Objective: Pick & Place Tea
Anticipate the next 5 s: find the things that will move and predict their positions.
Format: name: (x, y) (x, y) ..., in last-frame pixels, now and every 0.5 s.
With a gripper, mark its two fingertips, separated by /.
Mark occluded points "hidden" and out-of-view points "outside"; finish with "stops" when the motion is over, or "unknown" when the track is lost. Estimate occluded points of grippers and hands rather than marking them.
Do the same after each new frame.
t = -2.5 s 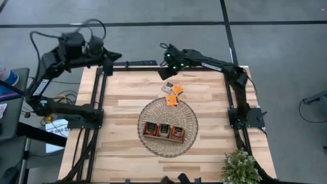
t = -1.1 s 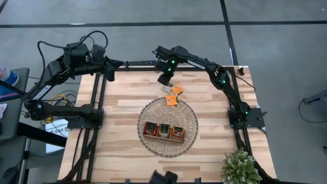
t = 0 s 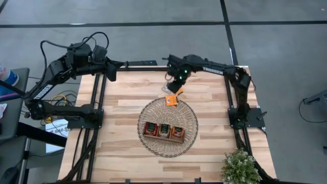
yellow-orange tea packet: (172, 101) (172, 101) (171, 101) (170, 100) (170, 99) (169, 97) (167, 96) (167, 96) (165, 98) stops
robot's right gripper: (174, 89)/(174, 89) (172, 101)/(177, 96) (172, 102)/(178, 98) (171, 101)/(176, 97) (174, 99)/(174, 99) (172, 95)/(172, 95) (169, 94)/(170, 94) (169, 95)/(169, 95) (168, 95)/(169, 94) (171, 96)/(175, 93) (169, 101)/(176, 96)

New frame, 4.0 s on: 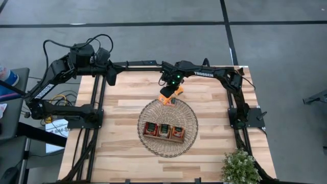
red-orange tea packet: (170, 101) (170, 101) (170, 102) (170, 102) (169, 102) (171, 102) (168, 105) (164, 109) (160, 108) (154, 87) (150, 67)
robot's left gripper: (125, 69)/(125, 69) (125, 69)/(125, 69) (125, 69)/(125, 69) (125, 69)/(125, 69) (125, 69)/(125, 69) (125, 69)/(125, 69) (125, 69)/(125, 69) (124, 73)/(124, 73) (126, 83)/(126, 83) (130, 73)/(129, 76) (129, 61)/(126, 64)
robot's right gripper: (168, 95)/(169, 94) (171, 96)/(175, 93) (169, 101)/(176, 96) (169, 101)/(175, 97) (170, 102)/(175, 99) (174, 101)/(174, 101) (178, 95)/(178, 95) (178, 111)/(178, 111) (166, 112)/(166, 112) (154, 93)/(154, 93) (158, 73)/(158, 73)

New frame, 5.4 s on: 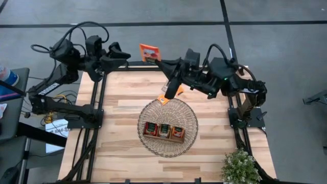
red-orange tea packet: (150, 54) (148, 53) (148, 53) (145, 55) (144, 68) (143, 82) (144, 94) (146, 104) (147, 100) (147, 98) (148, 97)
robot's left gripper: (130, 56)/(126, 60) (141, 59)/(137, 64) (142, 57)/(138, 62) (144, 59)/(142, 62) (141, 60)/(141, 61) (136, 75)/(136, 75) (137, 96)/(137, 96) (139, 103)/(139, 103) (140, 100)/(140, 100) (141, 98)/(141, 98) (142, 96)/(142, 96)
robot's right gripper: (156, 60)/(156, 60) (153, 60)/(153, 60) (153, 61)/(153, 61) (148, 65)/(148, 65) (148, 65)/(148, 65) (155, 71)/(160, 62) (161, 85)/(165, 75) (153, 94)/(156, 86) (146, 98)/(149, 91) (146, 98)/(149, 93) (147, 94)/(147, 94)

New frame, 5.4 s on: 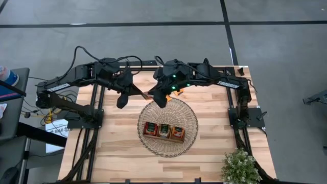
red-orange tea packet: (149, 96) (159, 80) (162, 73) (159, 72) (170, 69) (185, 64) (177, 63) (175, 63) (172, 65) (171, 65) (170, 75)
robot's left gripper: (142, 93)/(142, 93) (137, 76)/(138, 82) (139, 64)/(139, 71) (129, 63)/(127, 70) (128, 63)/(126, 70) (154, 57)/(151, 63) (163, 58)/(162, 65) (164, 57)/(162, 64) (166, 59)/(165, 65) (166, 63)/(166, 63) (166, 71)/(166, 71)
robot's right gripper: (148, 93)/(148, 93) (162, 81)/(162, 81) (165, 71)/(165, 71) (159, 72)/(159, 72) (183, 65)/(183, 65) (194, 65)/(194, 65) (185, 63)/(185, 63) (184, 64)/(184, 64) (181, 66)/(181, 66) (178, 67)/(178, 66) (176, 75)/(175, 66)

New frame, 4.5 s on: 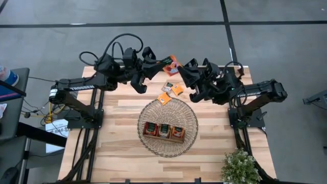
red-orange tea packet: (171, 65) (170, 75) (166, 84) (165, 88) (165, 89) (164, 90) (165, 92) (166, 94) (173, 106) (175, 118) (176, 127)
robot's left gripper: (166, 63)/(166, 63) (166, 71)/(166, 71) (163, 81)/(163, 81) (164, 85)/(164, 85) (163, 87)/(163, 87) (163, 88)/(163, 88) (163, 88)/(163, 88) (163, 88)/(162, 89) (156, 82)/(155, 88) (149, 79)/(149, 85) (149, 80)/(149, 85)
robot's right gripper: (178, 67)/(178, 66) (176, 75)/(175, 66) (182, 81)/(182, 72) (174, 83)/(176, 73) (165, 91)/(167, 82) (167, 91)/(168, 86) (168, 89)/(168, 89) (170, 92)/(170, 92) (176, 105)/(176, 105) (177, 117)/(177, 117) (180, 127)/(180, 127)

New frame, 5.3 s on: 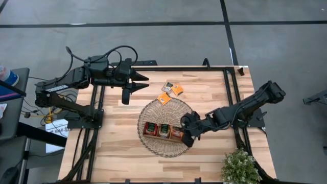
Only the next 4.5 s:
robot's left gripper: (149, 80)/(149, 85) (149, 80)/(149, 86) (149, 79)/(149, 84) (150, 78)/(149, 83) (149, 78)/(149, 83) (147, 79)/(148, 84) (142, 86)/(143, 91) (148, 89)/(151, 94) (157, 91)/(162, 95) (160, 93)/(166, 96)
robot's right gripper: (179, 130)/(179, 130) (180, 131)/(180, 131) (181, 131)/(181, 131) (180, 131)/(180, 131) (178, 132)/(179, 128) (183, 104)/(186, 101) (175, 91)/(180, 88) (176, 95)/(182, 92) (180, 107)/(185, 103) (178, 111)/(182, 106)

